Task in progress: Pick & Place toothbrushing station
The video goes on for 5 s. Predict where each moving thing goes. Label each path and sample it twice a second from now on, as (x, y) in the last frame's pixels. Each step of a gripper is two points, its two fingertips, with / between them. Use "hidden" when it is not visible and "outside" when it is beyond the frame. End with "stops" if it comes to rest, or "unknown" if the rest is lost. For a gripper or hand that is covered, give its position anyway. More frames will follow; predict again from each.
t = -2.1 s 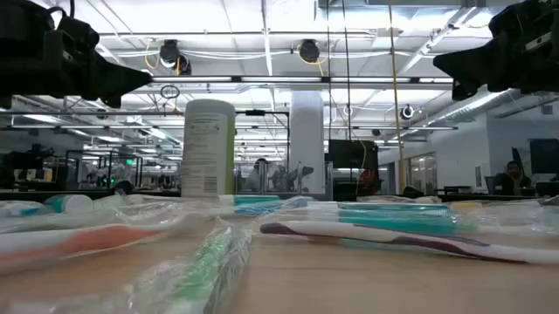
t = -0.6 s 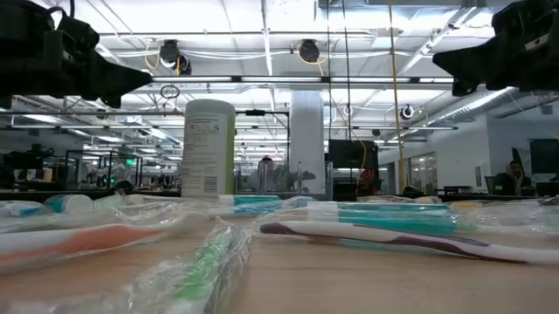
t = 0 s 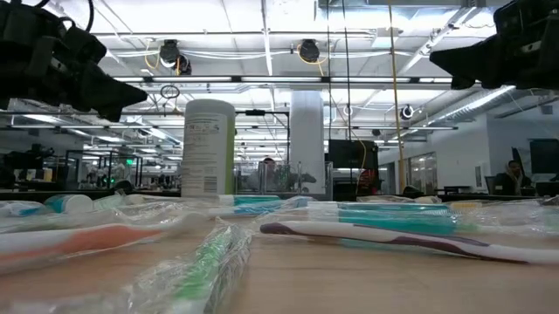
wrapped orange and white toothbrush: (170, 201) (170, 201) (170, 201) (170, 201) (170, 201) (170, 201) (170, 201) (171, 201) (178, 203) (193, 177) (209, 151)
small blue mouthwash bottle: (249, 201) (249, 201) (249, 201) (249, 201) (249, 201) (249, 201) (249, 201) (251, 201) (280, 201) stops
robot's left gripper: (147, 96)/(145, 95) (173, 123)/(172, 121) (176, 121)/(175, 118) (147, 157)/(148, 154) (125, 202)/(128, 199) (162, 171)/(162, 169) (168, 177)/(165, 176) (157, 202)/(149, 206) (154, 203)/(152, 204) (166, 163)/(166, 163) (171, 150)/(171, 150)
robot's right gripper: (432, 68)/(432, 68) (431, 72)/(430, 73) (431, 72)/(430, 73) (430, 68)/(430, 68) (430, 68)/(430, 68) (430, 69)/(430, 69) (430, 69)/(430, 69) (430, 69)/(430, 69) (430, 69)/(430, 69) (438, 17)/(438, 17) (442, 3)/(442, 4)

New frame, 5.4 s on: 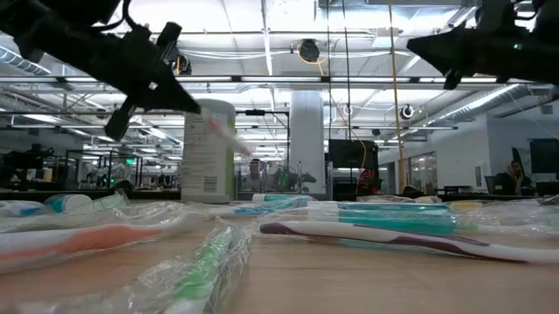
wrapped orange and white toothbrush: (221, 130) (232, 115) (230, 114) (239, 111) (261, 105) (283, 100) (281, 104) (279, 108) (279, 108) (278, 107) (277, 102)
robot's left gripper: (203, 107)/(203, 108) (210, 97)/(209, 98) (209, 91)/(209, 92) (224, 83)/(224, 84) (252, 91)/(251, 93) (268, 72)/(268, 72) (267, 73)/(266, 77) (264, 73)/(263, 78) (254, 63)/(255, 84) (240, 58)/(242, 65) (255, 75)/(253, 65)
robot's right gripper: (405, 52)/(405, 52) (301, 68)/(301, 69) (267, 84)/(267, 85) (264, 83)/(265, 94) (264, 83)/(266, 97) (265, 87)/(266, 100) (268, 96)/(268, 100) (269, 97)/(269, 101) (269, 98)/(269, 101) (269, 99)/(269, 101) (268, 94)/(268, 96)

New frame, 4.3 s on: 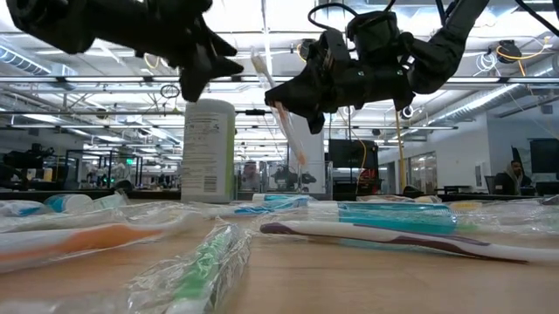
wrapped orange and white toothbrush: (279, 108) (278, 105) (275, 98) (273, 92) (268, 91) (263, 95) (259, 110) (244, 97) (242, 127) (237, 146) (232, 154)
robot's left gripper: (236, 50)/(242, 66) (244, 73)/(244, 69) (265, 84)/(266, 73) (268, 77)/(270, 64) (269, 73)/(270, 61) (270, 70)/(270, 69) (266, 90)/(266, 89) (248, 76)/(248, 76) (246, 109)/(246, 109) (241, 128)/(246, 127) (223, 105)/(229, 104)
robot's right gripper: (269, 98)/(269, 102) (268, 93)/(268, 97) (267, 94)/(268, 98) (264, 83)/(265, 86) (255, 78)/(256, 80) (256, 81)/(257, 84) (265, 100)/(268, 107) (307, 104)/(310, 110) (310, 110)/(313, 115) stops

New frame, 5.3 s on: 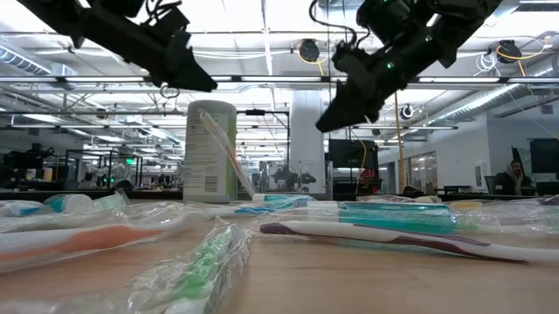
wrapped orange and white toothbrush: (398, 201) (398, 201) (398, 201) (401, 199) (414, 198) (393, 167) (333, 87) (316, 118) (323, 148) (327, 153) (323, 155)
robot's right gripper: (322, 127)/(326, 130) (375, 165)/(373, 159) (409, 173)/(397, 166) (425, 202)/(409, 196) (425, 210)/(424, 210) (385, 151)/(385, 151) (335, 42)/(335, 42) (319, 91)/(319, 91) (322, 109)/(322, 109) (330, 130)/(331, 130) (327, 132)/(333, 133)

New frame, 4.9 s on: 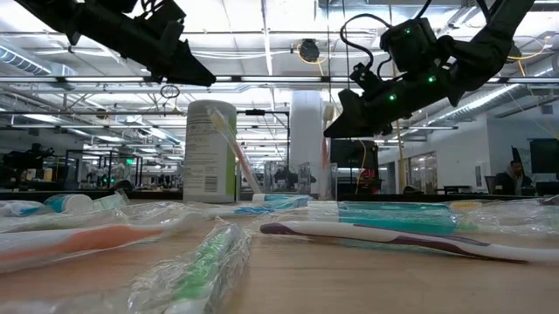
wrapped orange and white toothbrush: (326, 153) (310, 164) (307, 165) (307, 165) (307, 165) (307, 165) (307, 165) (307, 165) (307, 165) (305, 165) (301, 166)
small blue mouthwash bottle: (68, 205) (68, 205) (68, 205) (68, 205) (68, 205) (73, 197) (178, 133) (271, 88) (290, 116) (284, 148) (278, 167)
robot's left gripper: (212, 83)/(216, 80) (210, 89)/(213, 86) (193, 102)/(187, 96) (129, 129)/(106, 122) (93, 194)/(66, 196) (87, 217)/(58, 222) (200, 129)/(189, 131) (297, 49)/(300, 45) (301, 105)/(308, 104) (287, 123)/(294, 123) (283, 146)/(290, 147)
robot's right gripper: (327, 132)/(332, 133) (343, 125)/(348, 125) (348, 118)/(353, 119) stops

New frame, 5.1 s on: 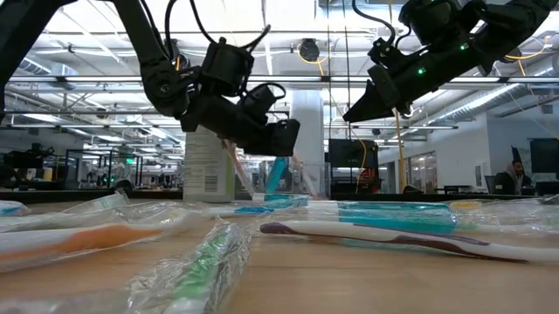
wrapped blue and white toothbrush: (249, 210) (249, 210) (249, 210) (249, 210) (249, 210) (249, 210) (249, 210) (245, 207) (238, 190) (263, 165) (296, 138)
robot's left gripper: (284, 153)/(291, 153) (278, 157)/(287, 158) (275, 130)/(287, 131) (235, 82)/(244, 82) (199, 68)/(202, 62) (188, 110)/(191, 106) (192, 103)/(195, 97) (192, 103)/(195, 97) (192, 103)/(194, 97) (192, 103)/(194, 97) (196, 95)/(198, 89)
robot's right gripper: (347, 116)/(351, 117) (347, 116)/(351, 117) (347, 116)/(351, 117) (342, 111)/(346, 112) (308, 95)/(309, 99) (293, 117)/(290, 119) (307, 193)/(300, 186) (315, 209)/(308, 202) (312, 198)/(310, 196) (322, 126)/(319, 124) (355, 85)/(352, 82)

